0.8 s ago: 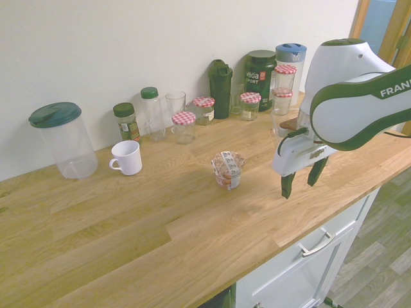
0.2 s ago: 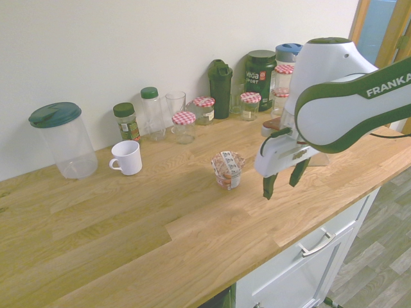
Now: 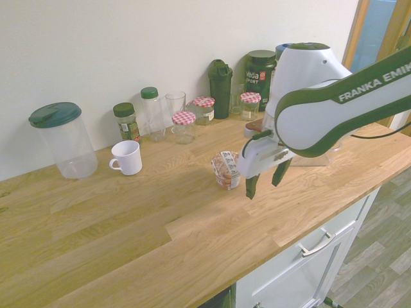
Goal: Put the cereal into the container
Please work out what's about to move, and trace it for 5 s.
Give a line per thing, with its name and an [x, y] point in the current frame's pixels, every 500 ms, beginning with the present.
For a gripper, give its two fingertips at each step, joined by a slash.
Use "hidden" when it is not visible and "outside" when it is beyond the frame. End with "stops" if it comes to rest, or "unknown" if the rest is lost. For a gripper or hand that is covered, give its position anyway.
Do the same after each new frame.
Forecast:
cereal cup: [228, 170] [226, 169] [224, 166] [224, 161] [224, 159] [225, 157] [225, 157] [255, 140] [284, 124] [304, 116] [303, 124]
gripper: [274, 180]/[252, 192] [245, 168]/[224, 181] [240, 161]/[220, 174] [237, 157]/[216, 167] [240, 154]/[219, 166] [239, 149]/[218, 161] [235, 152]/[220, 160] [239, 122]/[223, 127] [301, 94]/[284, 96] [316, 118]/[300, 119] [315, 134]/[299, 135]

